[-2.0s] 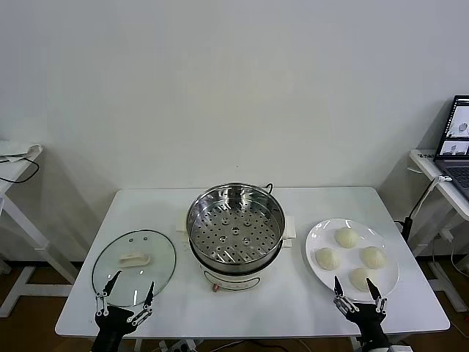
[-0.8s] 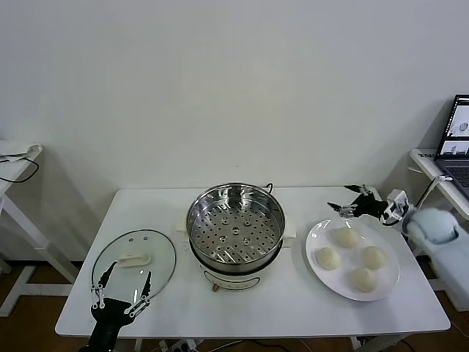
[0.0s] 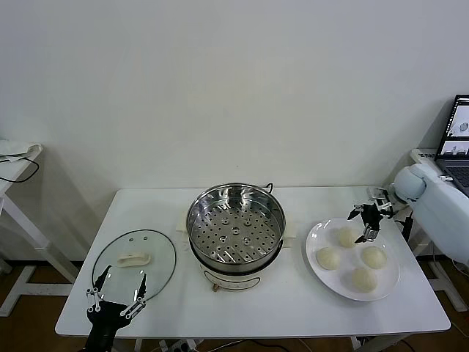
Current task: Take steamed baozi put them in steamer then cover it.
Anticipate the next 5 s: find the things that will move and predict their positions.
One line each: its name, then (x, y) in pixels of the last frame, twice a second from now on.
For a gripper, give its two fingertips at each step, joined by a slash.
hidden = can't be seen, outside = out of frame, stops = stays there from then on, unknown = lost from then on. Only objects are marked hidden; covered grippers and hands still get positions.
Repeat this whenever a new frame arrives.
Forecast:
white baozi: (347, 237) (347, 237) (347, 237) (338, 210) (278, 177) (253, 194) (234, 209) stops
robot's right gripper: (351, 221)/(358, 244) (346, 225)/(354, 247) (345, 224)/(351, 241) (306, 181)/(320, 198) (248, 178)/(271, 185) (226, 201)/(249, 202) (223, 211)/(247, 211) (235, 193)/(262, 197) (303, 188)/(321, 210) (326, 230)/(337, 254) (328, 244)/(337, 268)

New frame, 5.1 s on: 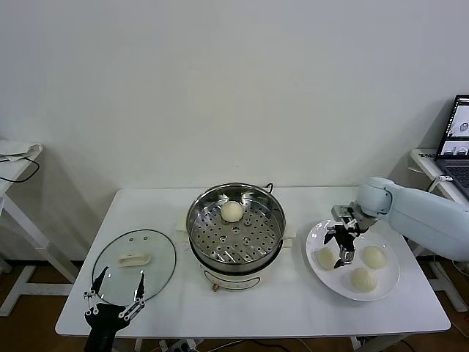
white baozi: (328, 258) (328, 258) (329, 243) (298, 202) (255, 208) (228, 220) (210, 230) stops
robot's left gripper: (105, 266)/(143, 272) (101, 264)/(140, 270) (102, 259)/(141, 265) (106, 257)/(144, 263) (106, 255)/(145, 262) (103, 255)/(142, 261) (100, 256)/(140, 261) (99, 255)/(139, 260) (102, 257)/(141, 262) (102, 260)/(141, 265) (101, 262)/(140, 267)
robot's right gripper: (328, 246)/(336, 270) (328, 248)/(335, 268) (326, 214)/(334, 233) (279, 185)/(292, 205) (237, 203)/(248, 222) (214, 214)/(224, 232) (207, 219)/(218, 240) (226, 200)/(239, 224) (304, 201)/(317, 227) (344, 243)/(358, 270) (354, 260)/(368, 286)

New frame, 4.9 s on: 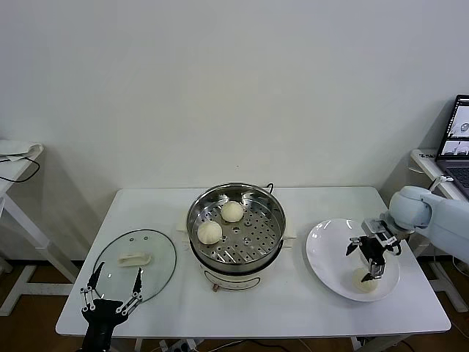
white baozi: (363, 279) (363, 279) (363, 279) (357, 267) (323, 222) (268, 206) (246, 237) (238, 250) stops
robot's right gripper: (353, 258)/(367, 284) (360, 266)/(374, 293) (359, 269)/(370, 290) (352, 253)/(363, 272) (296, 194)/(314, 209) (243, 218)/(267, 221) (228, 248)/(253, 244) (226, 255)/(253, 249) (238, 217)/(267, 219) (330, 188)/(347, 212) (368, 230)/(380, 255)

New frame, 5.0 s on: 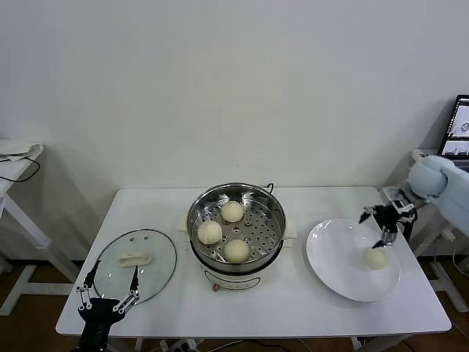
white baozi: (374, 257) (374, 257) (373, 255) (368, 241) (320, 205) (277, 206) (264, 217) (263, 221) (261, 226) stops
robot's left gripper: (97, 259)/(137, 264) (96, 261)/(136, 265) (95, 261)/(135, 266) (98, 259)/(137, 264) (99, 257)/(139, 262) (98, 256)/(138, 262) (97, 256)/(137, 261) (95, 257)/(135, 261) (93, 254)/(133, 258) (93, 236)/(133, 243) (101, 228)/(133, 241)
robot's right gripper: (368, 230)/(380, 255) (373, 243)/(382, 268) (373, 247)/(380, 266) (360, 221)/(367, 240) (300, 187)/(311, 206) (268, 202)/(280, 221) (259, 212)/(270, 230) (257, 216)/(269, 237) (250, 202)/(264, 227) (255, 135)/(246, 165) (335, 146)/(307, 157)

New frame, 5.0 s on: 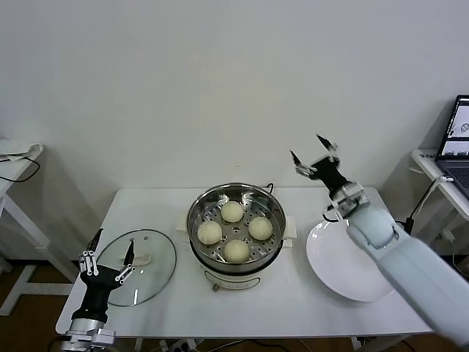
glass lid with white handle: (134, 267) (134, 267) (134, 267) (134, 267) (134, 267) (134, 267) (126, 261) (122, 249) (140, 210) (195, 201) (231, 206)
robot's left gripper: (101, 228)/(133, 241) (121, 242)/(137, 259) (128, 246)/(136, 263) (127, 240)/(134, 257) (128, 235)/(134, 252) (130, 238)/(133, 247) (130, 242)/(132, 244) (104, 220)/(105, 223) (117, 173)/(119, 175) (193, 167)/(195, 170) (235, 173)/(236, 176)
robot's right gripper: (335, 146)/(307, 157) (366, 203)/(336, 204) (372, 216)/(342, 214) (373, 219)/(343, 217) (375, 220)/(344, 217) (376, 217)/(345, 214) (374, 215)/(344, 213) (372, 214)/(342, 212) (374, 214)/(343, 211) (378, 216)/(348, 212) (380, 217)/(350, 212)

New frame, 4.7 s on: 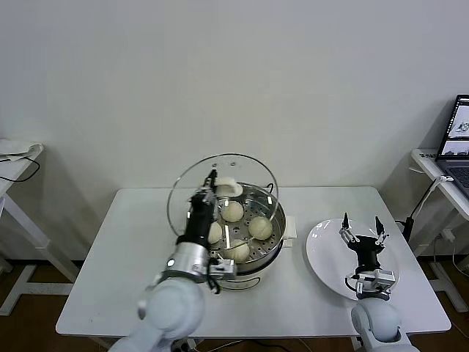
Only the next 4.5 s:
glass lid with white handle: (223, 202) (237, 209) (240, 215) (237, 220) stops
robot's left gripper: (215, 167)/(216, 171) (240, 177)/(241, 180) (239, 183)/(239, 186) (236, 188)/(236, 191) (235, 190)/(235, 194) (236, 192)/(235, 195) (235, 189)/(235, 200) (229, 185)/(230, 207) (211, 182)/(219, 206) (143, 165)/(171, 184)

